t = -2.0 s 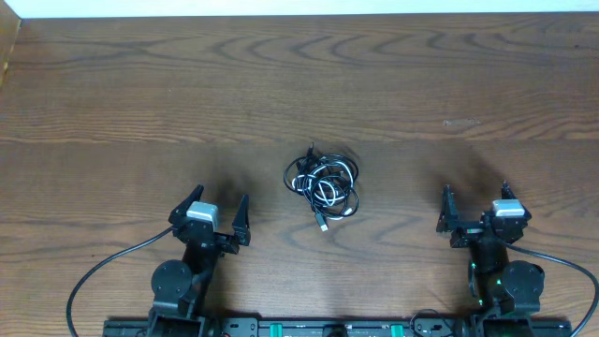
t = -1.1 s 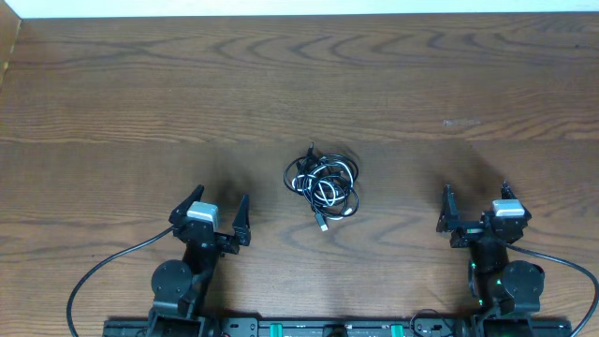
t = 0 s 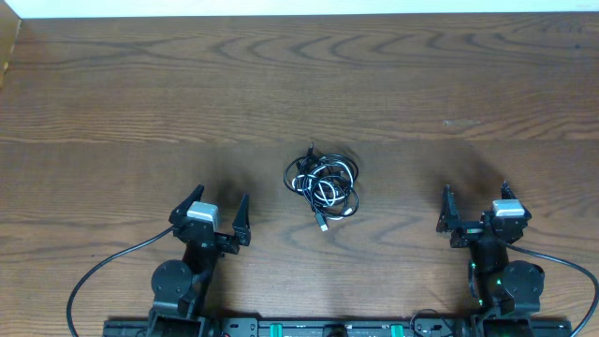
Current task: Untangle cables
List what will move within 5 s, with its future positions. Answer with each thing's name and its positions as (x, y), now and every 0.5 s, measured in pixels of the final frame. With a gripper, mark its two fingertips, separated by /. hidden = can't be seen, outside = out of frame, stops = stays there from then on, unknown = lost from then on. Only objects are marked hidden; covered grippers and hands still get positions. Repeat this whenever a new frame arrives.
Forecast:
robot's left gripper: (204, 186)/(246, 196) (204, 186)/(246, 196) (204, 186)/(246, 196) (207, 188)/(248, 198) (208, 182)/(249, 192) (204, 175)/(247, 184) (201, 173)/(245, 181) (200, 165)/(245, 171) (205, 164)/(248, 169) (207, 161)/(250, 166) (228, 158)/(268, 165)

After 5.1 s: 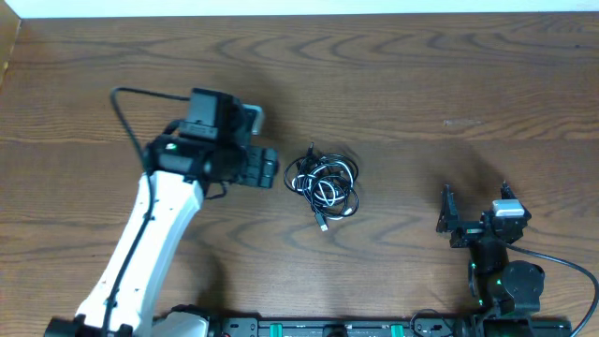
robot's left gripper: (241, 157)/(279, 167) (267, 158)/(302, 172) (276, 161)/(310, 178) (270, 161)/(305, 178) (286, 160)/(320, 179) (279, 176)/(313, 194) (283, 191)/(316, 210) (297, 189)/(332, 204) (296, 198)/(330, 212) (301, 196)/(330, 207) (310, 197)/(322, 202)

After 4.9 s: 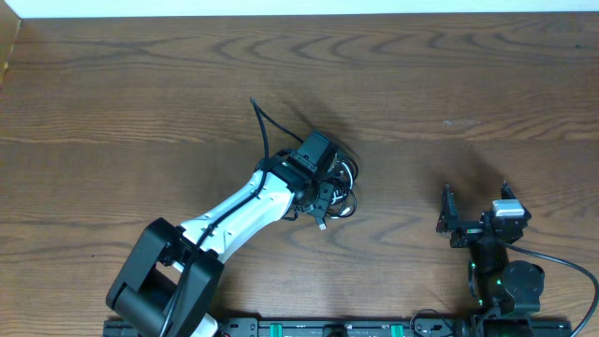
black cable: (322, 183) (323, 183) (326, 185) (328, 183) (333, 172) (333, 174) (333, 176) (331, 178) stops
robot's left gripper: (310, 197)/(323, 202) (312, 197)/(320, 201) (314, 197)/(315, 198) (315, 194)/(316, 195) (313, 172)/(314, 173) (311, 169)/(313, 170) (313, 162)/(318, 166) (305, 164)/(317, 176) (287, 180)/(311, 202) (287, 177)/(315, 199) (286, 176)/(310, 196)
robot's right gripper: (447, 188)/(500, 186) (447, 188)/(500, 186) (447, 188)/(500, 186) (447, 188)/(500, 186) (447, 188)/(500, 186) (447, 188)/(500, 186) (433, 189)/(483, 176) (423, 195)/(469, 179) (421, 197)/(466, 182) stops

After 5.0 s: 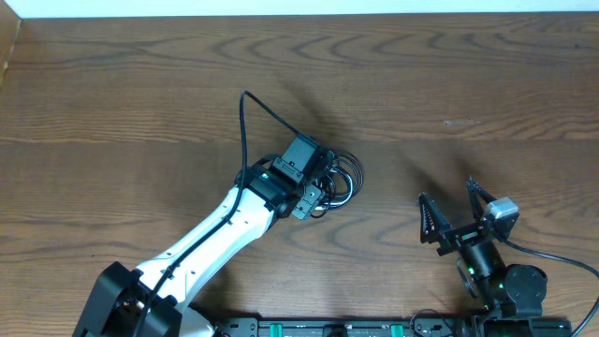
black cable: (330, 181) (330, 182) (329, 181) (327, 180) (320, 179) (313, 180) (332, 190) (344, 197) (346, 199) (350, 201) (358, 201)
white cable: (328, 188) (328, 188) (327, 187) (325, 187) (320, 185) (313, 184) (329, 195) (338, 201) (338, 202) (337, 201) (339, 195)
robot's left gripper: (286, 176)/(310, 196) (292, 179)/(303, 189) (298, 185)/(300, 186) (298, 187)/(300, 188) (295, 170)/(297, 172) (292, 163)/(294, 164) (323, 177)/(324, 178) (332, 173)/(333, 175) (341, 170)/(341, 172) (347, 163)/(348, 165) (338, 157)/(339, 159)
robot's right gripper: (423, 195)/(466, 183) (425, 195)/(467, 186) (426, 195)/(469, 186) (427, 194)/(469, 186) (428, 194)/(471, 186) (415, 202)/(454, 190) (398, 182)/(433, 162) (385, 154)/(395, 137) (359, 163)/(370, 153) (372, 164)/(373, 164) (380, 164)/(385, 164)

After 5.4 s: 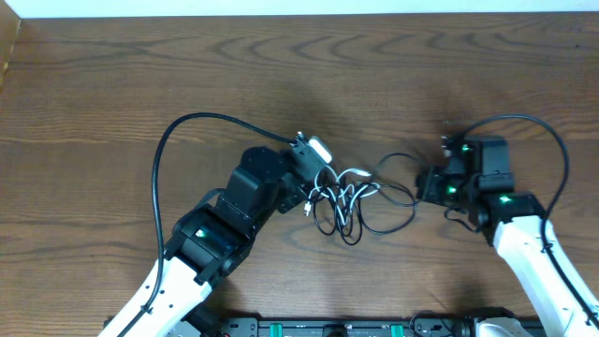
black cable: (365, 201) (377, 180) (372, 184) (367, 188) (360, 194) (351, 201) (348, 202) (350, 198) (350, 198) (348, 195) (347, 193)
white cable: (341, 191) (358, 175) (361, 182) (363, 189) (362, 198) (358, 208) (356, 213) (357, 213) (358, 211) (361, 208) (363, 205)
robot's left gripper: (296, 149)/(297, 151) (211, 136)/(213, 137) (118, 151)/(120, 150) (80, 171)/(82, 170) (39, 201)/(40, 200) (20, 219)/(22, 217) (73, 180)/(94, 165) (117, 156)/(157, 142) (228, 146)/(266, 164) (281, 171)/(305, 205) (309, 194)/(313, 208)
robot's right gripper: (423, 179)/(423, 179) (482, 173)/(482, 173) (520, 178)/(520, 178) (529, 181)/(529, 181) (533, 183)/(533, 183) (542, 185)/(545, 189) (516, 164)/(542, 190) (488, 160)/(516, 176) (464, 160)/(495, 170) (454, 165)/(485, 170) (454, 165)/(485, 170)

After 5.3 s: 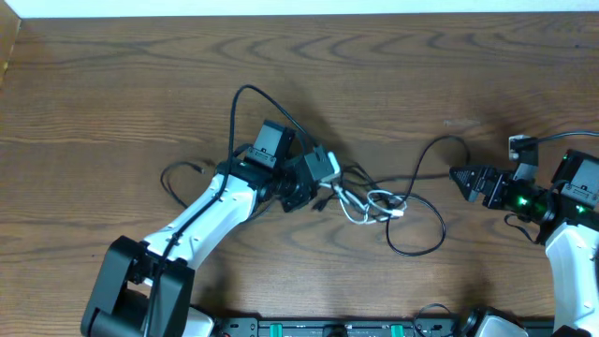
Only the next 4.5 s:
black cable: (346, 192) (342, 188) (338, 183) (350, 182) (365, 181) (374, 180) (377, 179) (377, 178) (376, 173) (376, 167)
white cable: (365, 203) (357, 186) (348, 169) (368, 165) (393, 164) (400, 164) (393, 166) (389, 169) (387, 158) (392, 134)
robot's left gripper: (318, 184)/(318, 185) (335, 136)/(336, 138) (334, 133)/(335, 135) (333, 134)/(335, 135) (310, 129)/(311, 131) (292, 133)/(294, 134) (301, 135)/(326, 167) (310, 135)/(336, 173) (312, 136)/(337, 173) (325, 134)/(349, 174)
robot's right gripper: (452, 170)/(481, 175) (391, 177)/(414, 163) (369, 174)/(374, 169) (380, 173)/(380, 173) (447, 182)/(447, 182) (460, 181)/(460, 181) (453, 172)/(453, 172) (445, 170)/(445, 170) (455, 170)/(455, 170) (432, 115)/(432, 115)

